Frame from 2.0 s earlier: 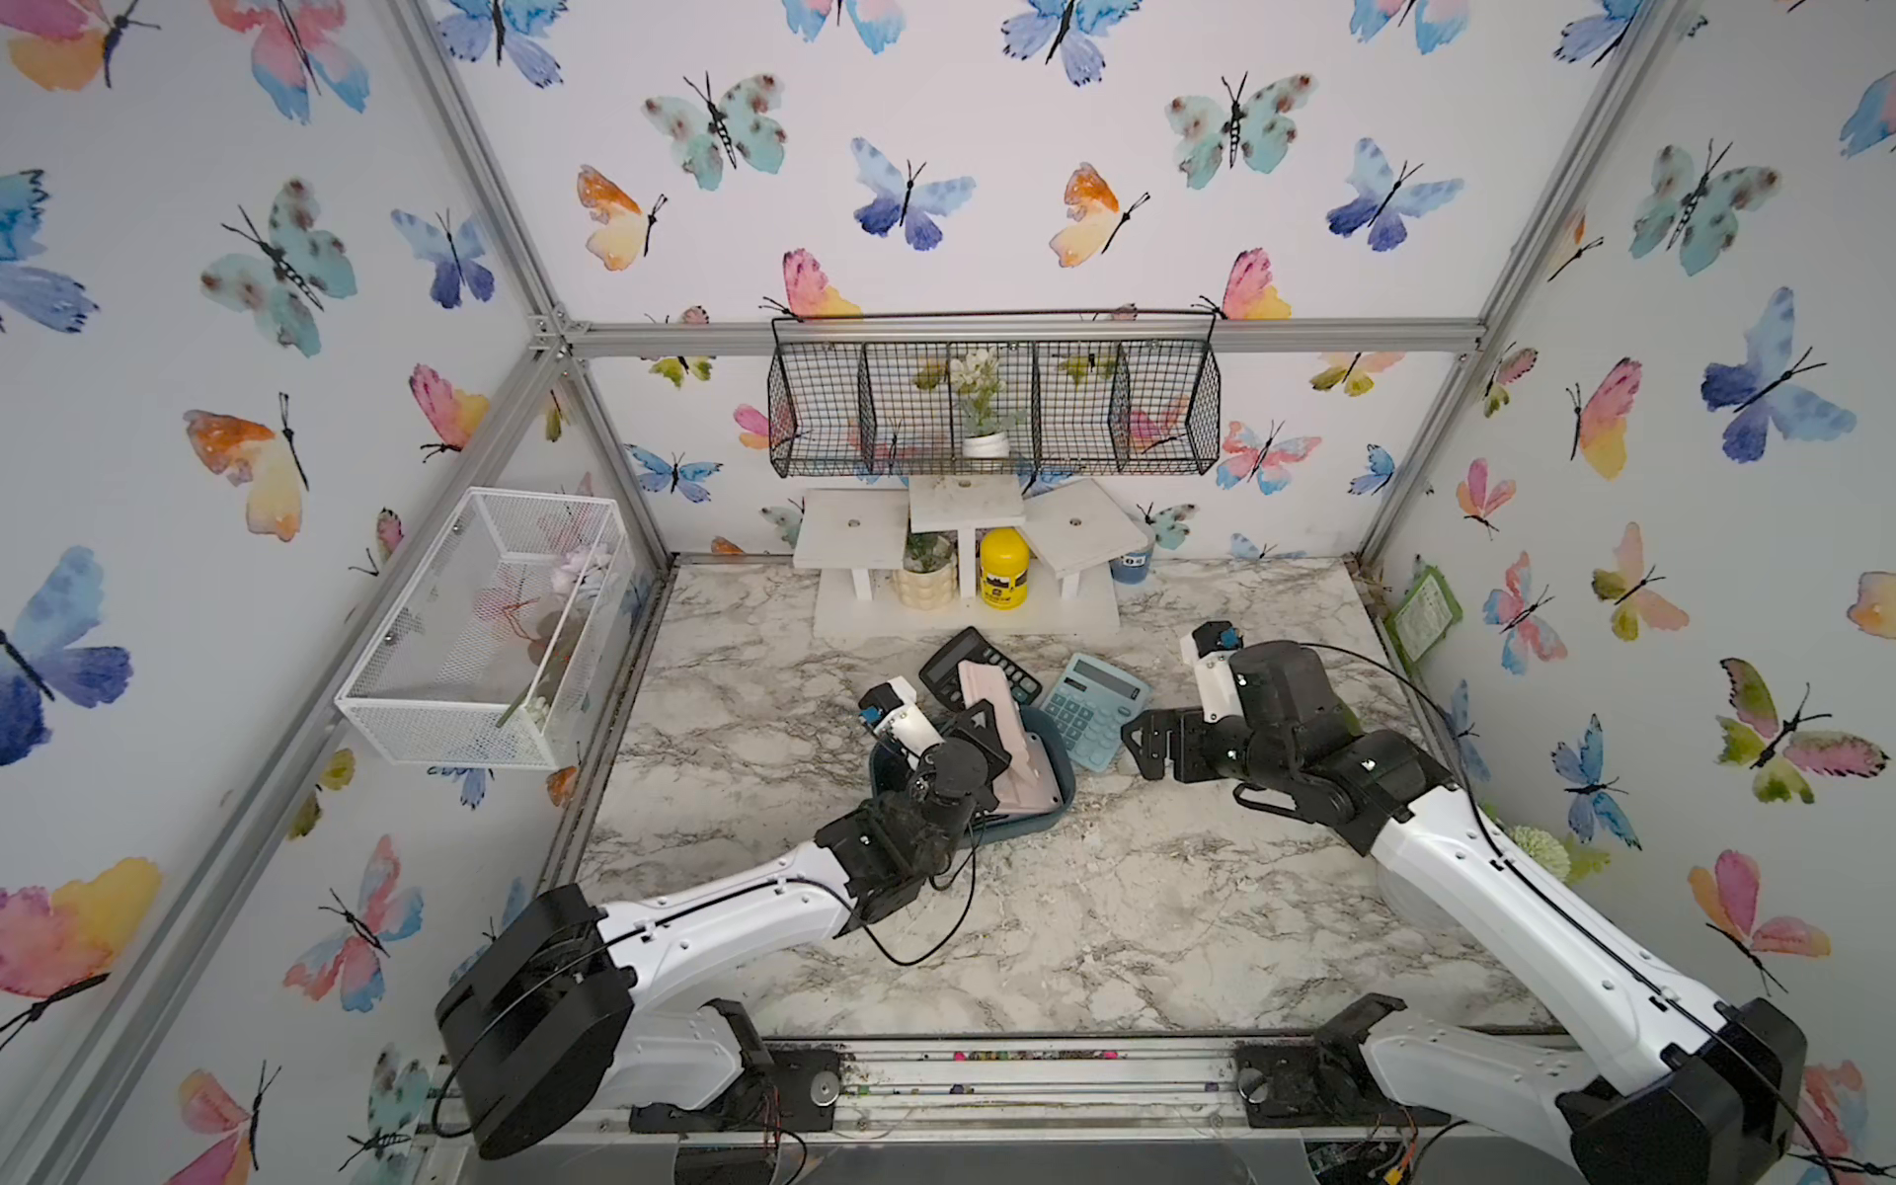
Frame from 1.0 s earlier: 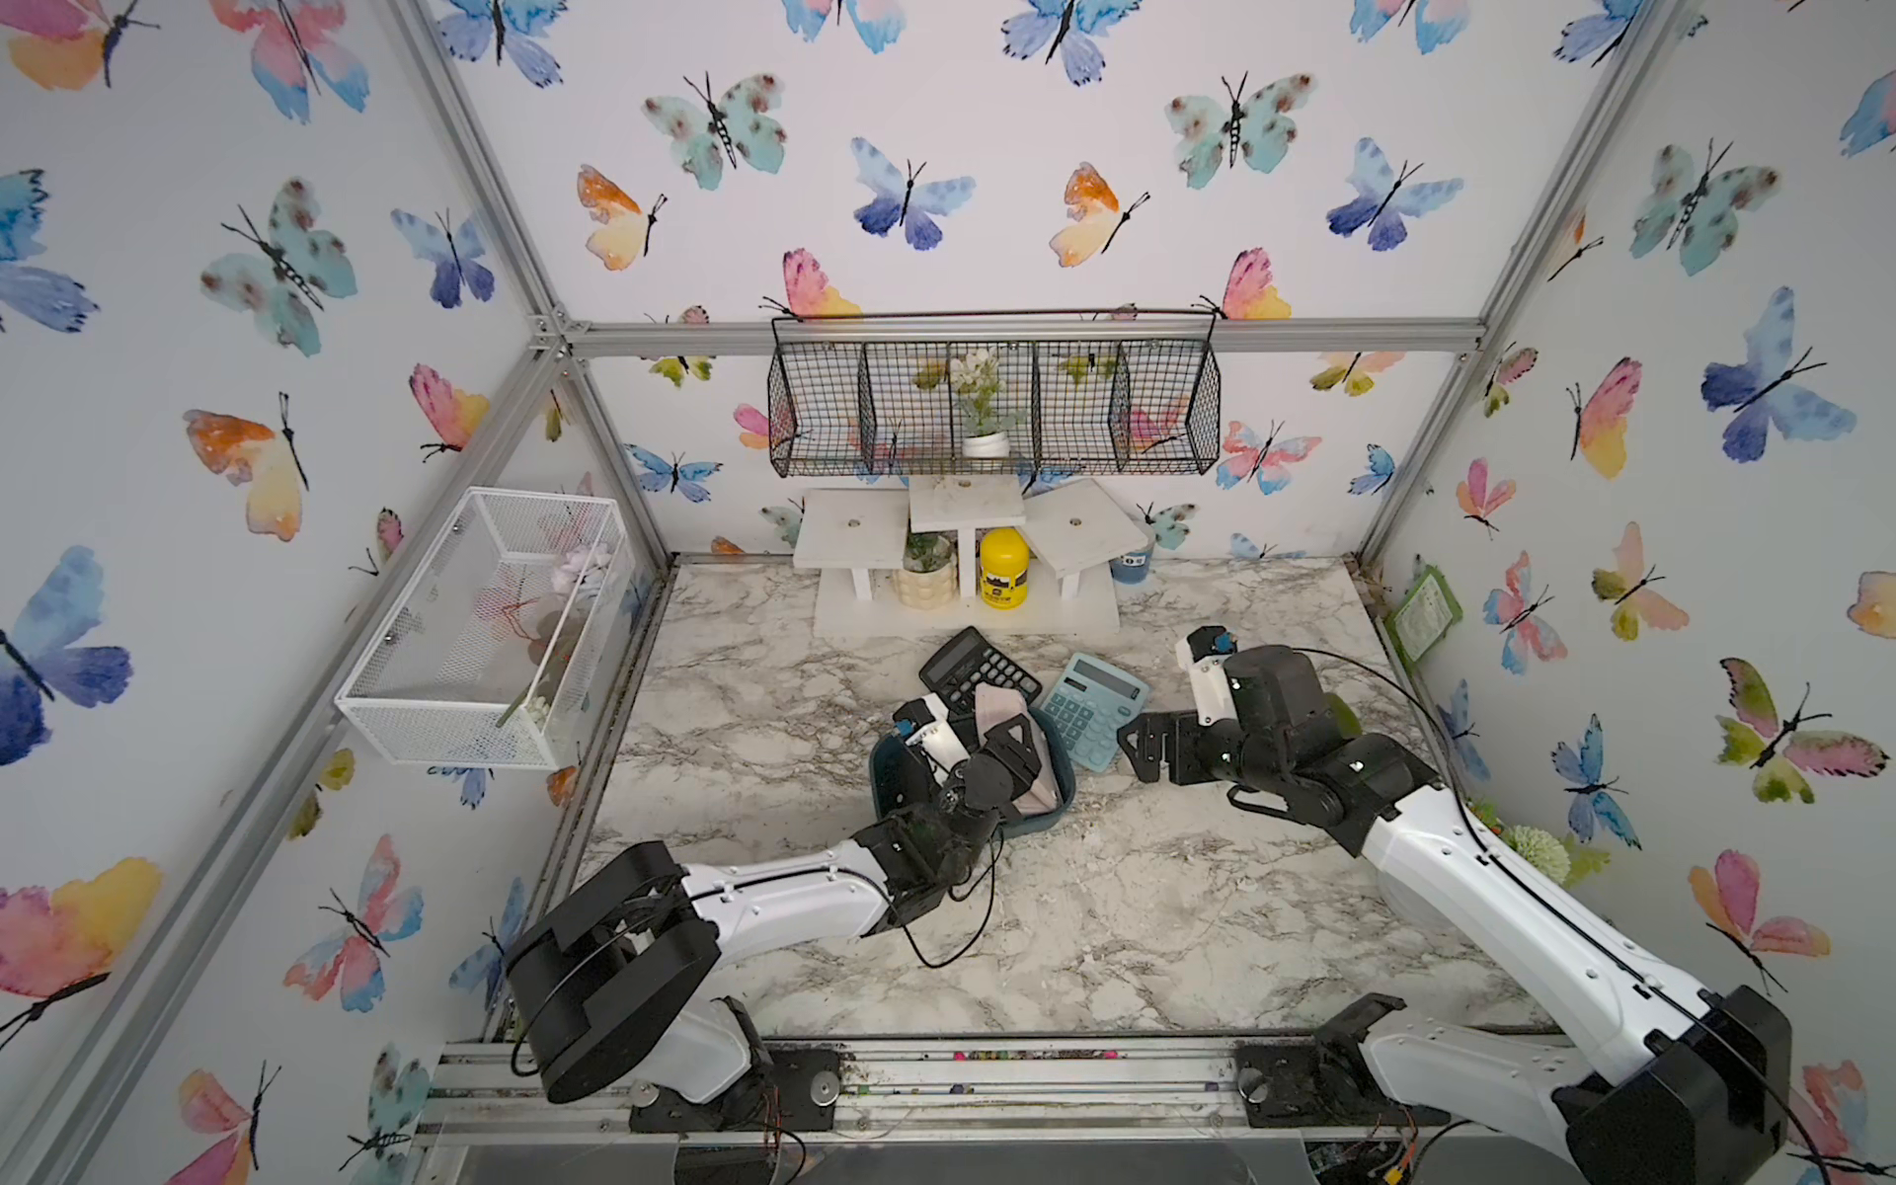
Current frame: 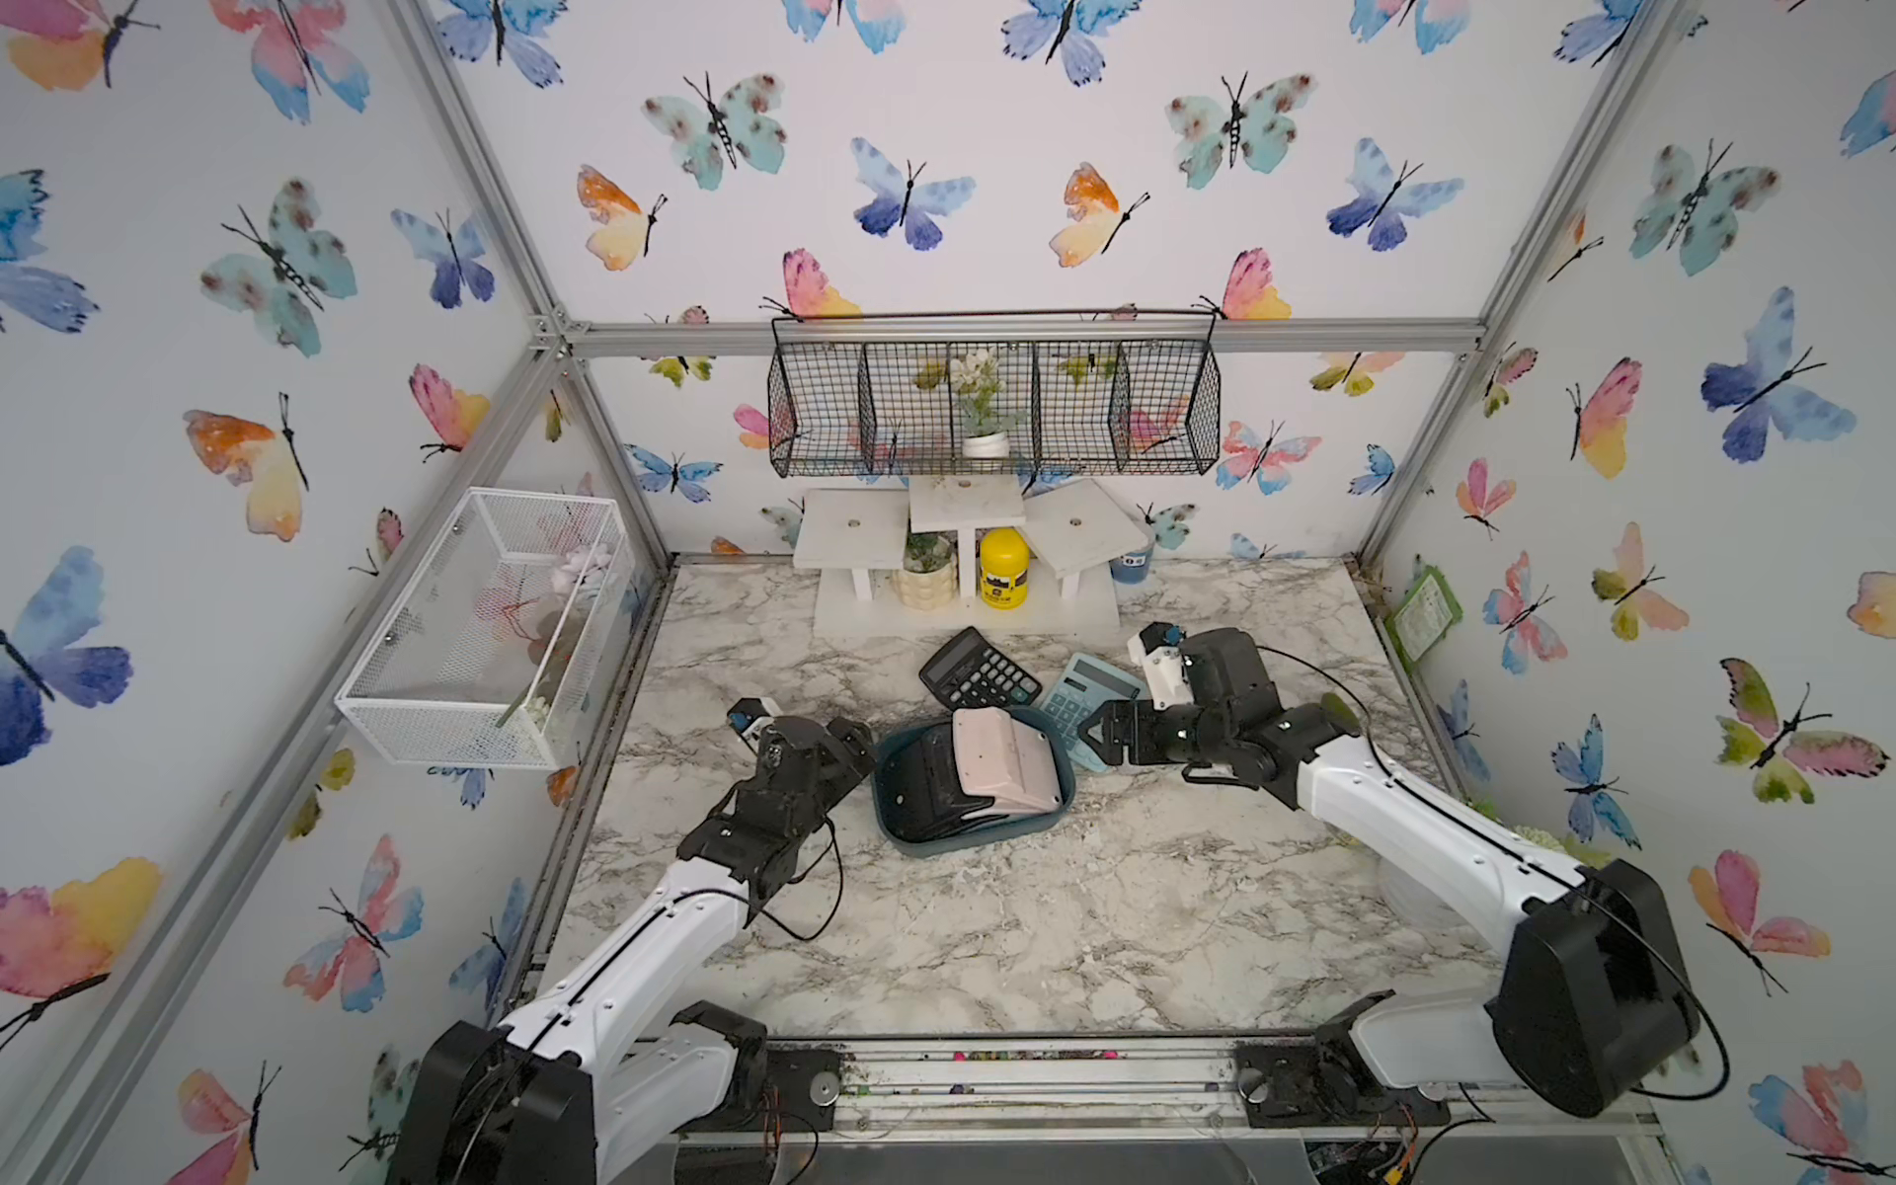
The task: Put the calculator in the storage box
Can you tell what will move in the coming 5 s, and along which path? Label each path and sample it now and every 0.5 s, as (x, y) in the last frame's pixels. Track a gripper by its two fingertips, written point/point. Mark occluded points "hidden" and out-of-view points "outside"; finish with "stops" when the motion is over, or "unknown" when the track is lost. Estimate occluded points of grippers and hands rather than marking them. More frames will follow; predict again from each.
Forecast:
pink calculator: (1004, 761) (1004, 761) (1004, 761) (998, 767) (1010, 791) (1022, 803) stops
teal storage box: (972, 779) (972, 779) (972, 779) (966, 782) (975, 800) (986, 815) stops
robot's left gripper: (817, 773)/(866, 729) (851, 781)/(896, 742) (863, 773)/(906, 737) (870, 770)/(912, 735) (884, 789)/(925, 757) (890, 812)/(933, 782) (869, 798)/(917, 769) (866, 798)/(916, 769) (866, 800)/(916, 771) (863, 789)/(915, 761) (856, 778)/(909, 750)
robot's right gripper: (1082, 726)/(1131, 725) (1041, 727)/(1071, 729) (1043, 738)/(1072, 740) (1048, 763)/(1056, 763) (1065, 809)/(1071, 809) (1087, 782)/(1128, 783) (1082, 713)/(1118, 717) (1069, 751)/(1096, 757) (1105, 731)/(1136, 736) (1130, 725)/(1171, 728) (1043, 679)/(1108, 668)

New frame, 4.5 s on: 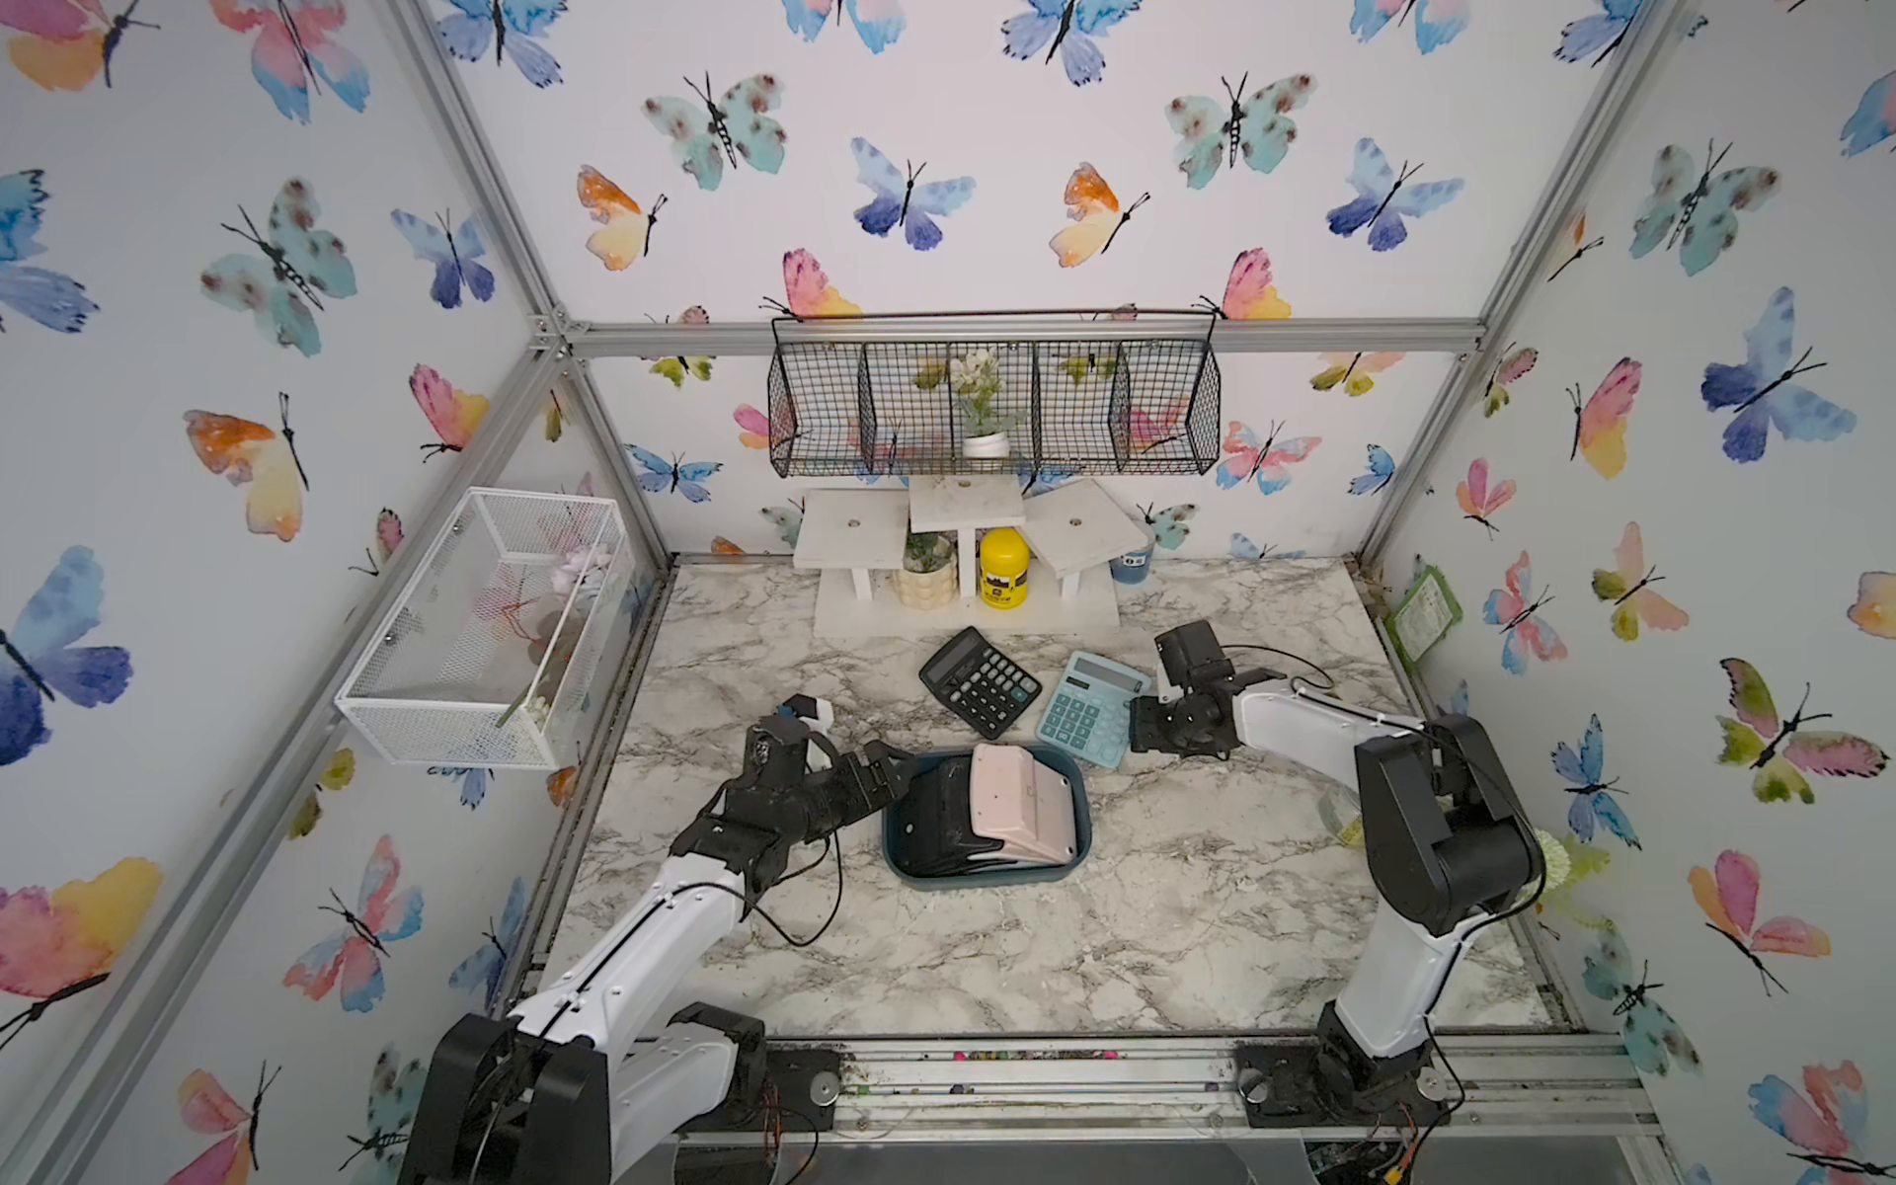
light blue calculator: (1093, 708) (1101, 712) (1109, 716) (1117, 720) (1130, 721) (1143, 722) (1155, 723) (1175, 735) (1187, 735) stops
robot's right gripper: (1130, 725)/(1171, 728) (1043, 679)/(1108, 668) (1053, 712)/(1115, 691) (1119, 765)/(1185, 743) (1174, 772)/(1245, 759) (1132, 672)/(1204, 676) (1086, 660)/(1153, 669) (1118, 700)/(1159, 699) (1154, 718)/(1175, 716) (1163, 708)/(1173, 707) (1170, 701)/(1178, 700)

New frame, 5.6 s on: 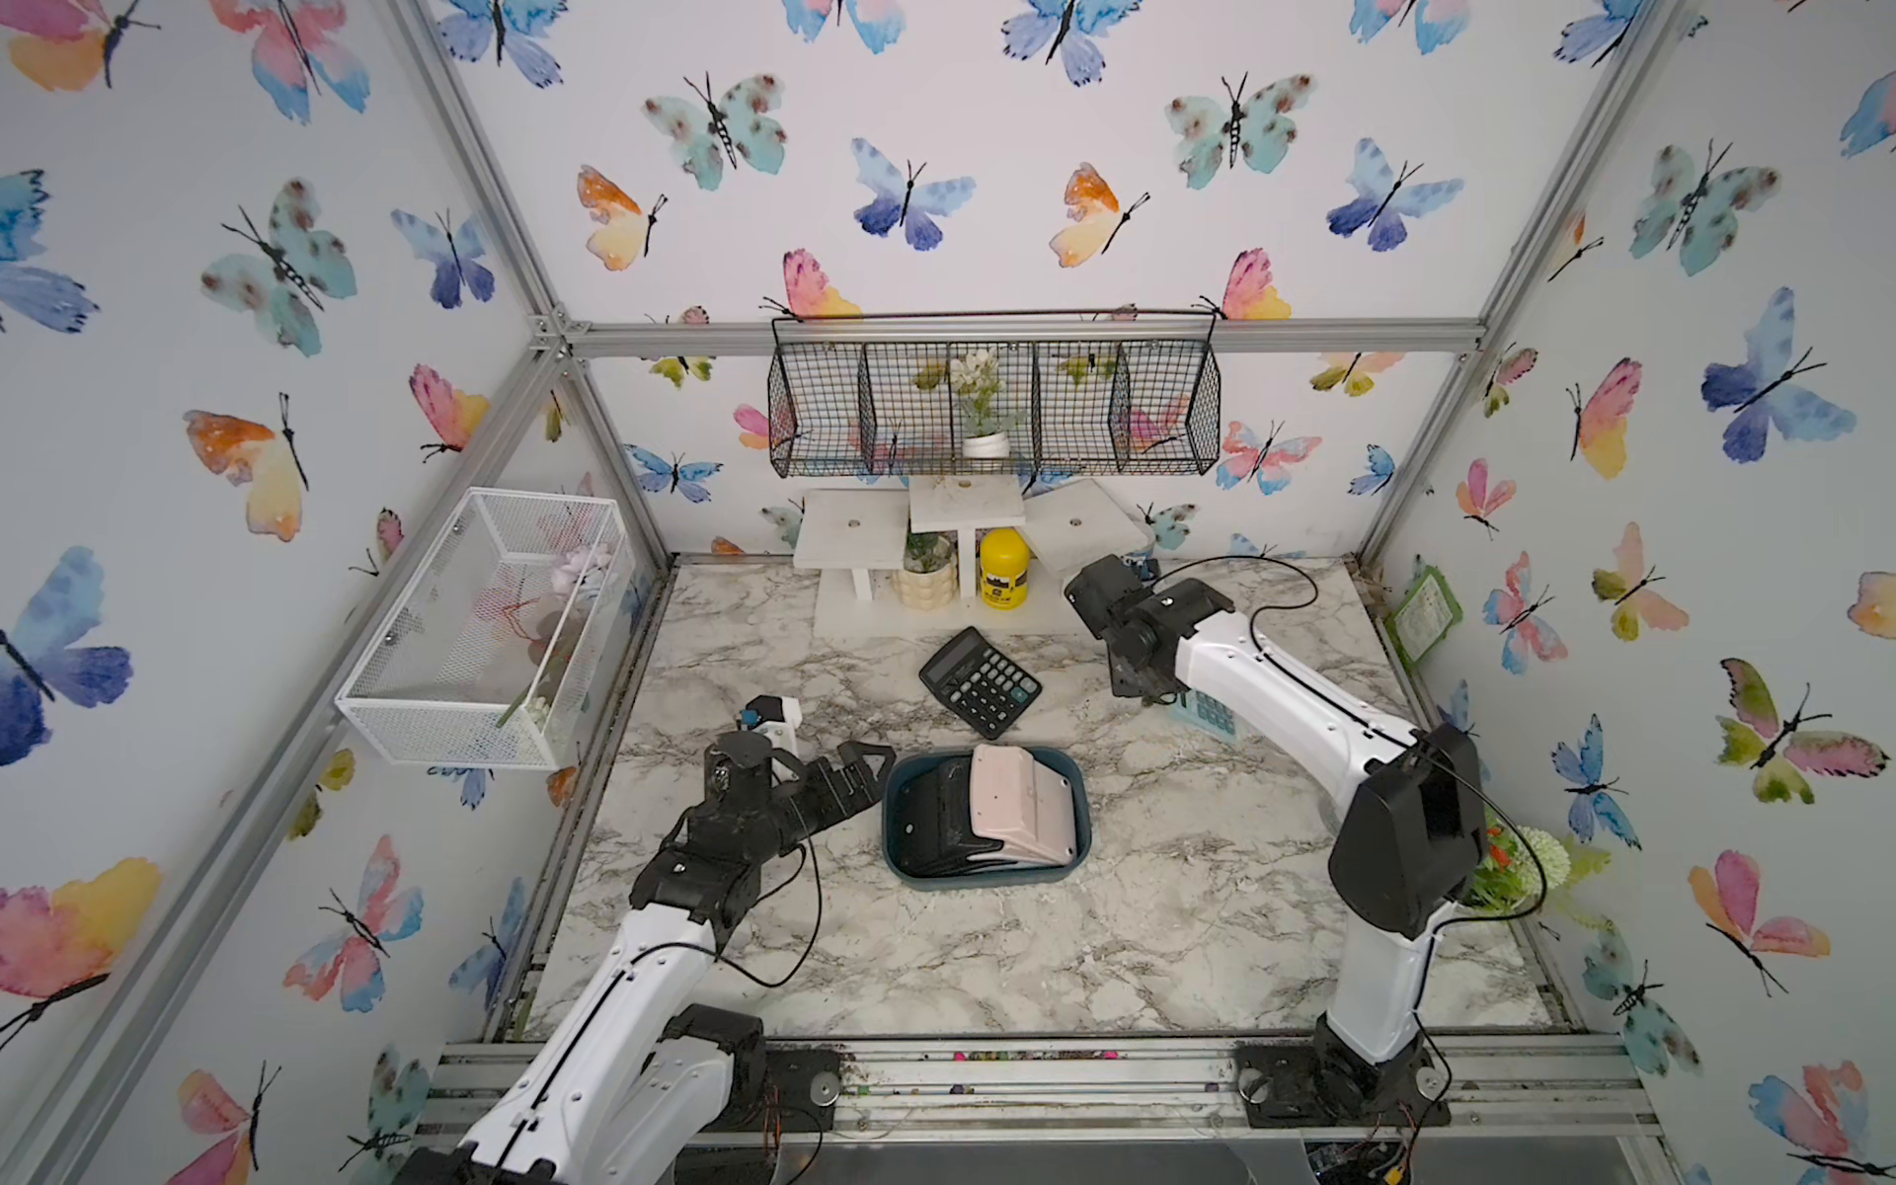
light blue calculator: (1188, 696) (1158, 670) (1092, 683) (1040, 716) (999, 756) (961, 782) (940, 790) (929, 796) (933, 799) stops
robot's left gripper: (838, 780)/(893, 753) (815, 793)/(871, 765) (814, 795)/(870, 766) (814, 796)/(870, 767) (815, 803)/(871, 774) (815, 803)/(870, 774) (813, 803)/(868, 774) (808, 803)/(865, 774) (804, 803)/(861, 774) (805, 798)/(862, 768) (819, 788)/(876, 760)
robot's right gripper: (1166, 665)/(1174, 665) (1146, 665)/(1155, 665) (1091, 676)/(1099, 676) (1057, 708)/(1060, 710) (1009, 747)/(1012, 749) (969, 763)/(974, 766) (940, 772)/(945, 775) (922, 779)/(931, 784) (919, 778)/(938, 787) (958, 759)/(979, 767) (974, 768)/(1035, 768)

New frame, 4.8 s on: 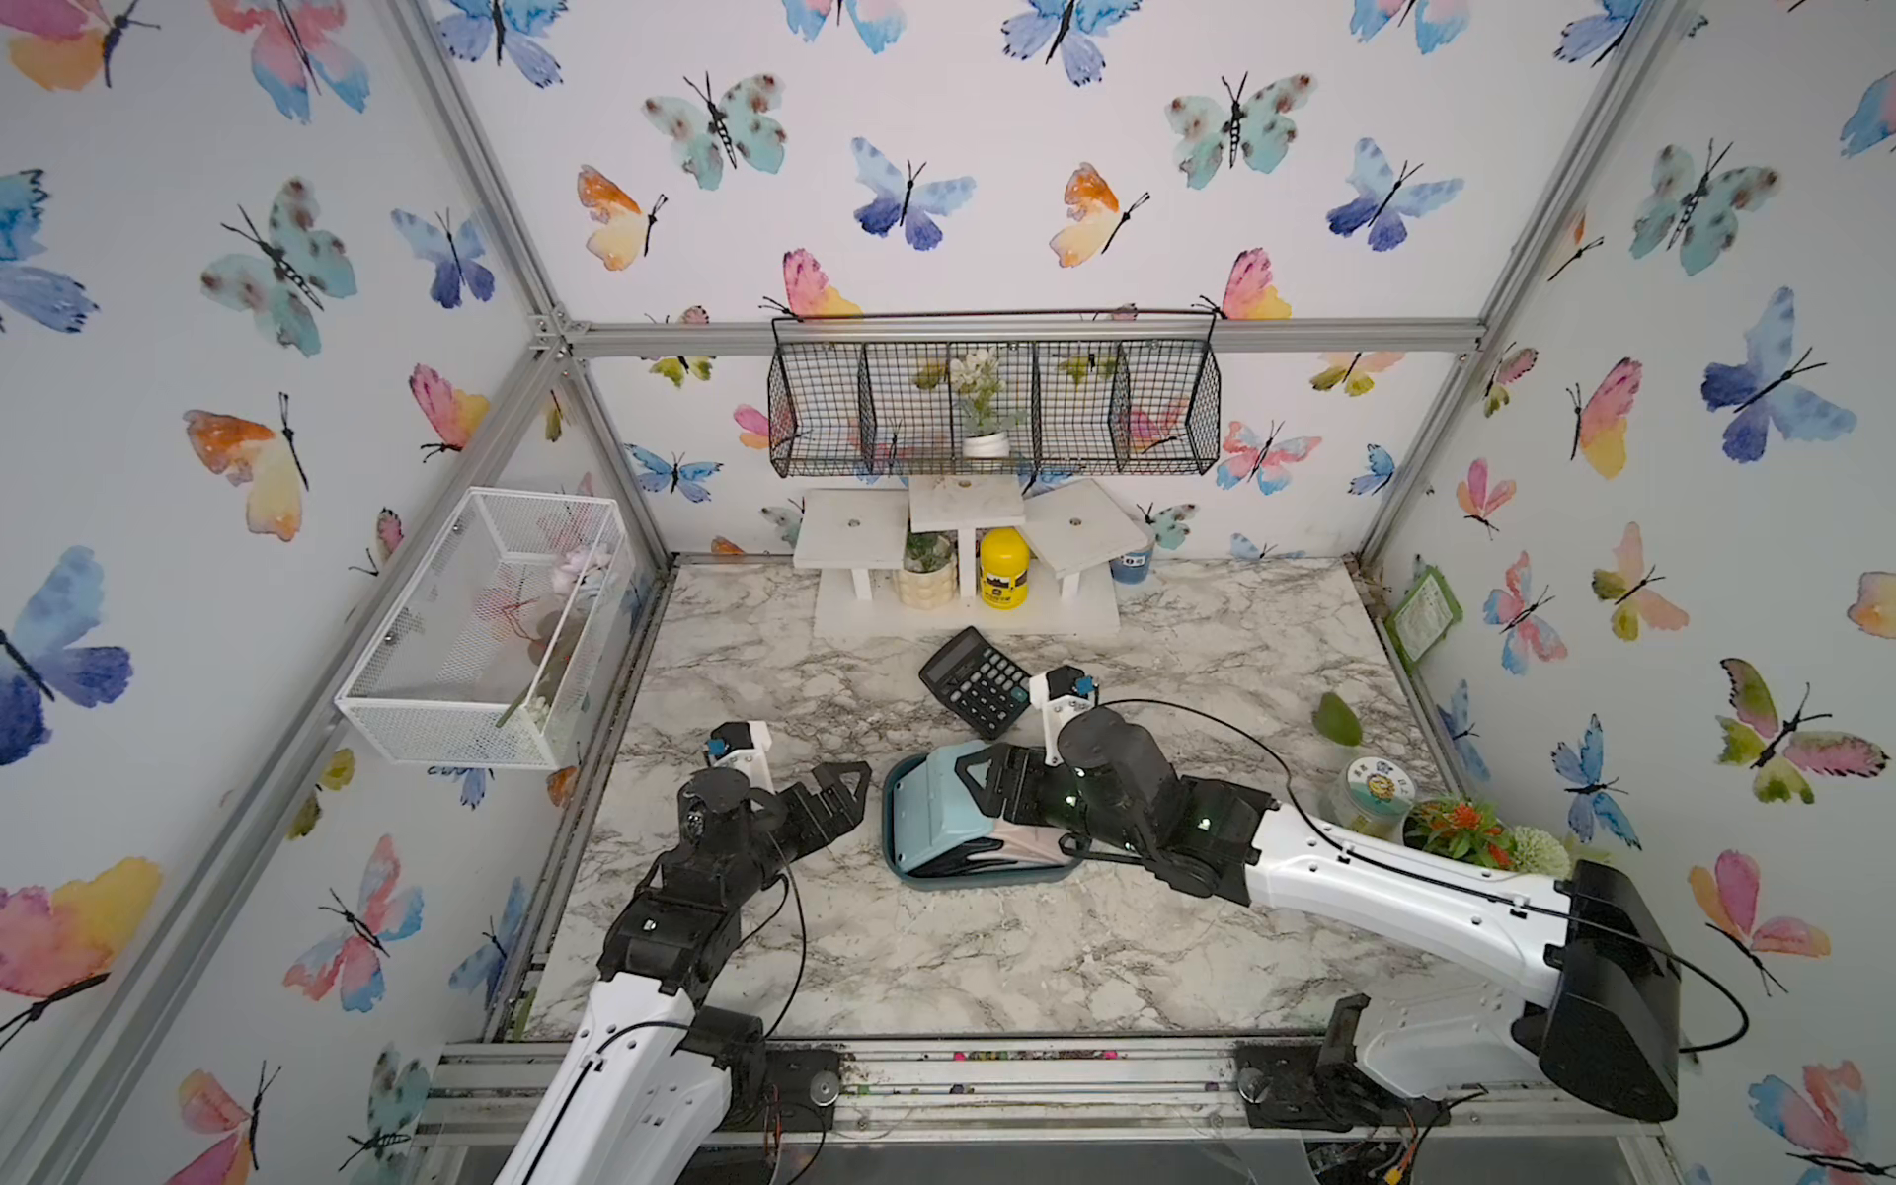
black calculator: (981, 681) (981, 681) (981, 681) (981, 681) (994, 689) (1001, 693) (1001, 693) (1001, 693) (1004, 686) (1011, 630) (1061, 634)
robot's left gripper: (812, 798)/(869, 769) (833, 743)/(892, 715) (890, 680)/(942, 663) (902, 667)/(951, 655) (941, 688)/(972, 683) (935, 706)/(983, 700) (937, 669)/(983, 665) (963, 679)/(976, 677) (970, 666)/(976, 665) (967, 606)/(973, 605) (1017, 609)/(1024, 612)
robot's right gripper: (959, 765)/(998, 770) (1014, 789)/(1078, 785) (1057, 809)/(1123, 806) (1088, 812)/(1148, 821) (1078, 817)/(1135, 824) (1079, 822)/(1136, 828) (1079, 823)/(1137, 828) (1080, 824)/(1137, 828) (1083, 826)/(1140, 830) (1093, 822)/(1151, 826) (1134, 801)/(1199, 812)

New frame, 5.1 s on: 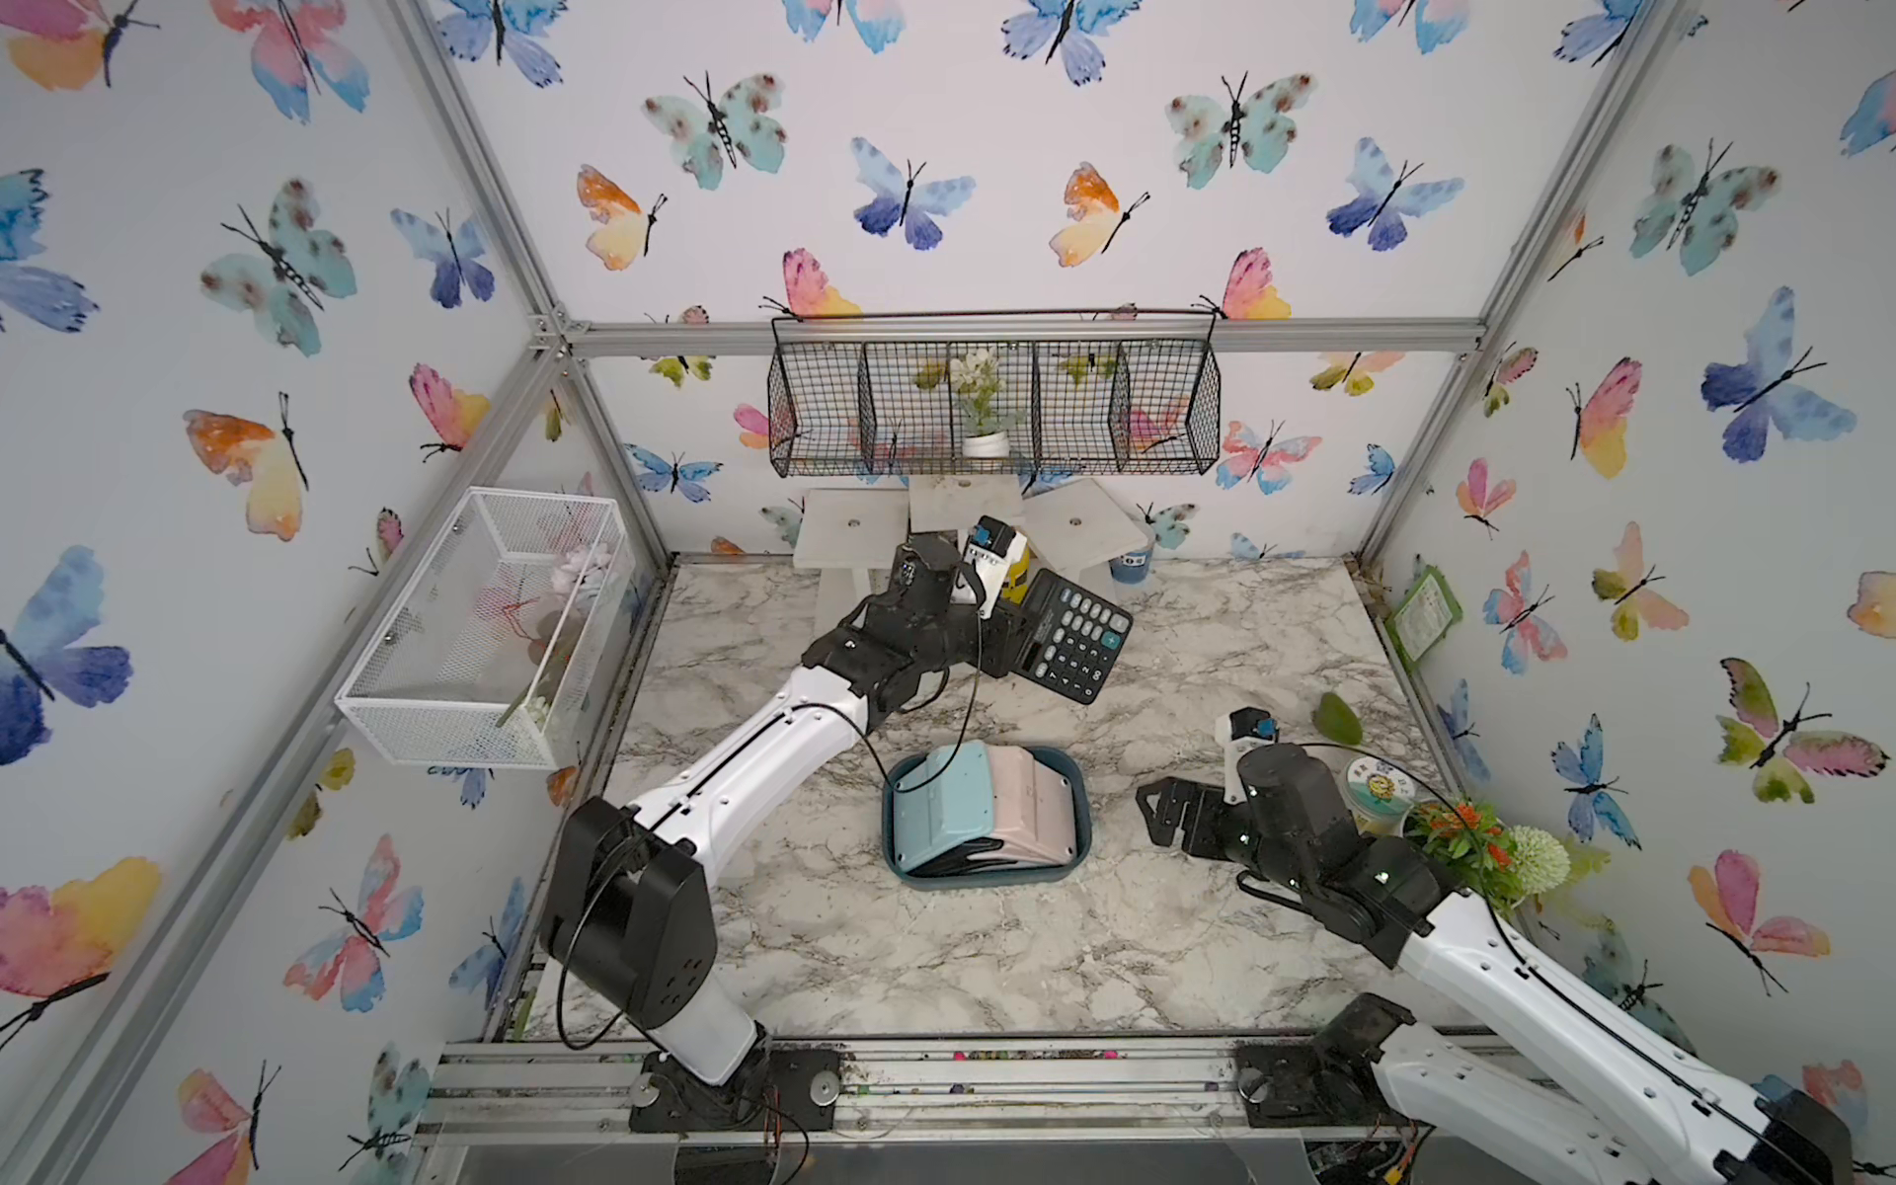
black calculator: (1070, 637) (1070, 720) (1074, 754) (1073, 757) (1068, 755) (1059, 757) (1052, 760) (1052, 771) (1059, 776) (1063, 779) (1047, 786)
robot's left gripper: (1021, 611)/(1028, 614) (1030, 689)/(1035, 695) (1046, 726)/(1049, 735) (1047, 725)/(1048, 734) (1046, 719)/(1047, 728) (1044, 700)/(1049, 732) (1038, 693)/(1043, 726) (1022, 626)/(1053, 677) (961, 657)/(1011, 659) (919, 668)/(976, 653) (963, 706)/(1021, 693)
robot's right gripper: (1143, 789)/(1208, 802) (1190, 738)/(1241, 762) (1165, 738)/(1206, 758) (1141, 734)/(1163, 743) (1084, 764)/(1111, 761) (1064, 784)/(1091, 771) (1060, 791)/(1080, 780) (1057, 811)/(1077, 798) (1062, 830)/(1082, 818) (1063, 855)/(1082, 844) (1048, 859)/(1070, 845)

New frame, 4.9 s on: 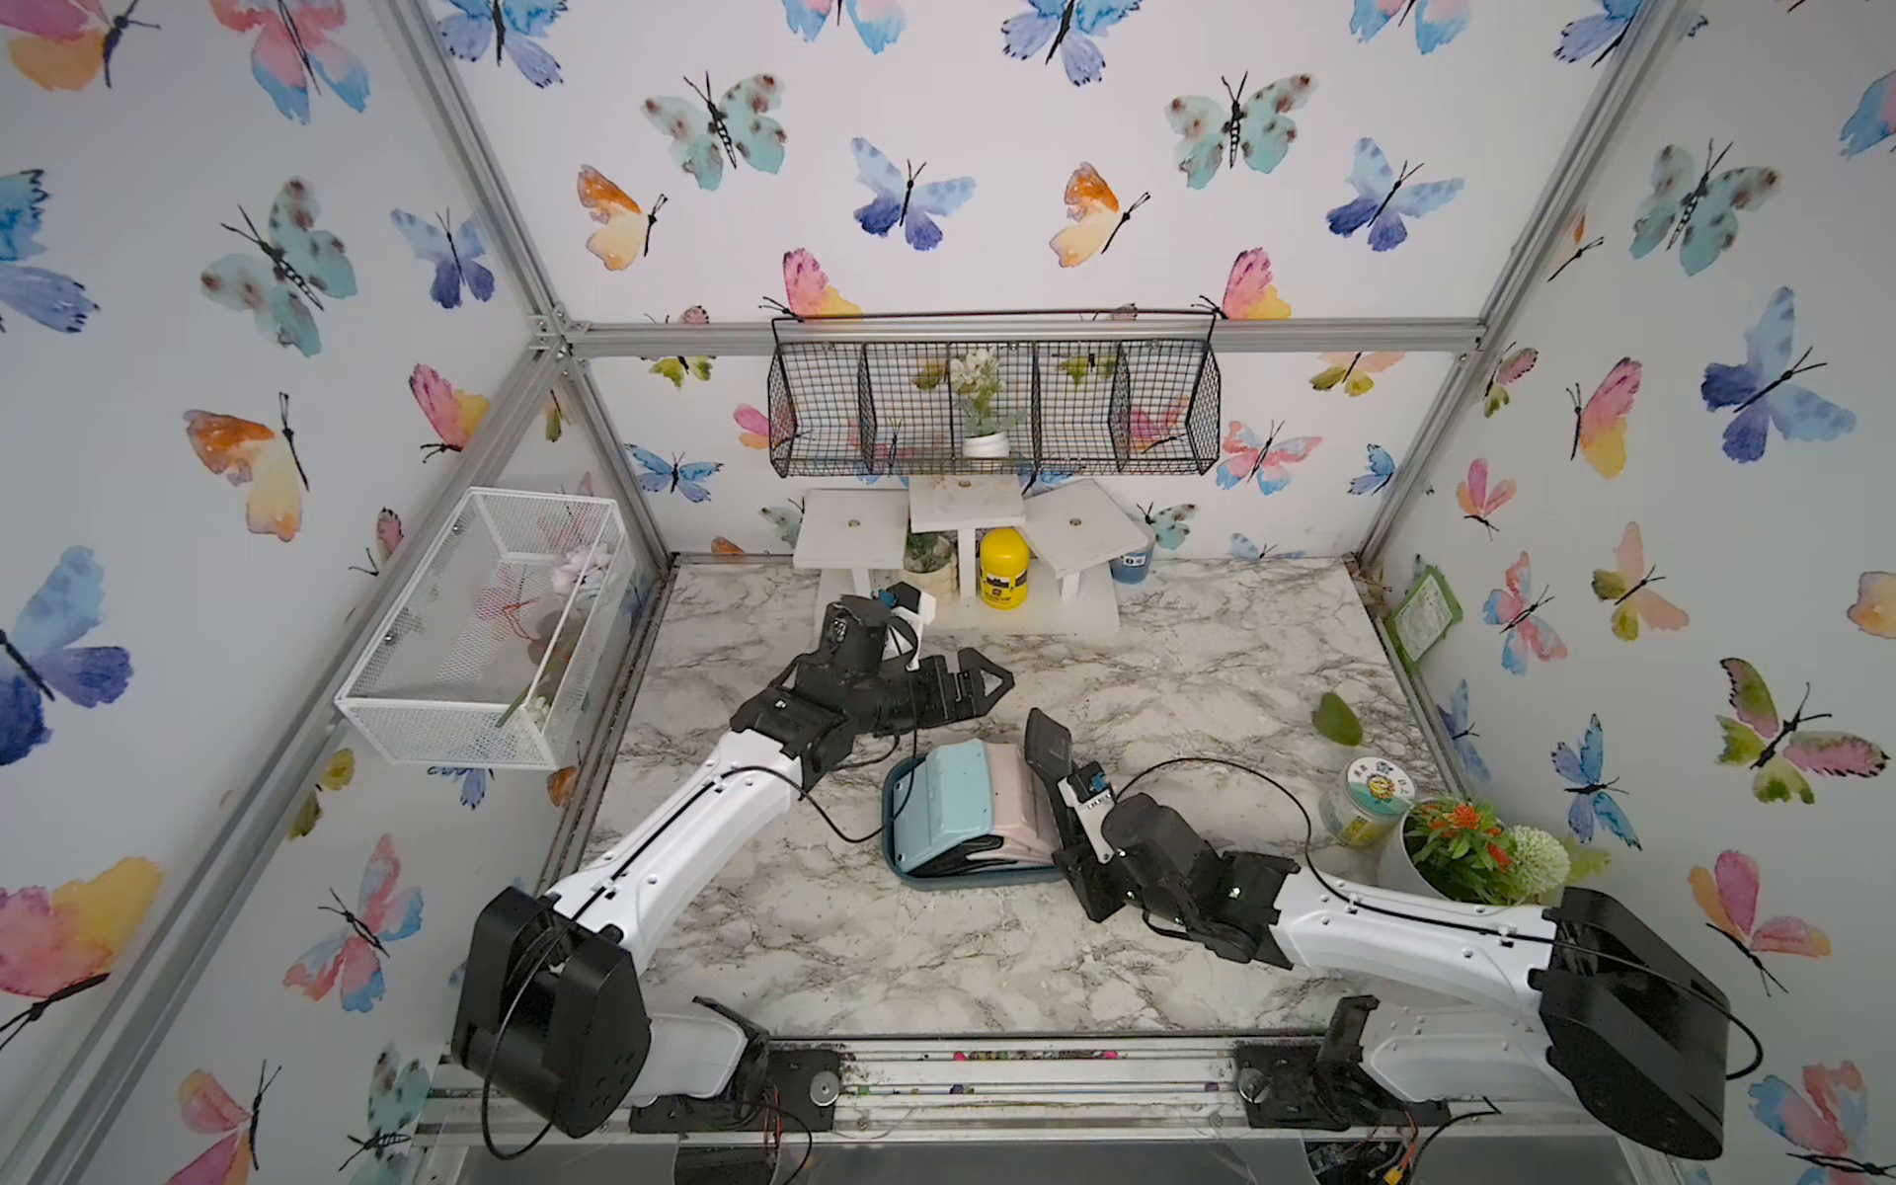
black calculator: (1055, 779) (1027, 805) (1030, 803) (1035, 797) (1040, 783) (1040, 769) (1029, 763) (1031, 759) (1030, 766) (1028, 791) (1025, 788)
robot's left gripper: (953, 695)/(1010, 679) (992, 743)/(1043, 738) (982, 732)/(1032, 729) (985, 750)/(1026, 748) (1001, 761)/(1034, 761) (1020, 755)/(1035, 755) (1002, 767)/(1013, 765) (1015, 753)/(1024, 750) (1017, 772)/(1024, 769) (1000, 800)/(1031, 783) (978, 789)/(1018, 770)
robot's right gripper: (1051, 856)/(1072, 843) (1044, 868)/(1072, 850) (1046, 870)/(1076, 854) (1060, 870)/(1083, 861) (1065, 854)/(1085, 847) (1066, 844)/(1087, 837) (1073, 828)/(1099, 821) (1091, 813)/(1124, 808) (1096, 809)/(1129, 805) (1093, 810)/(1125, 806) (1077, 811)/(1109, 805)

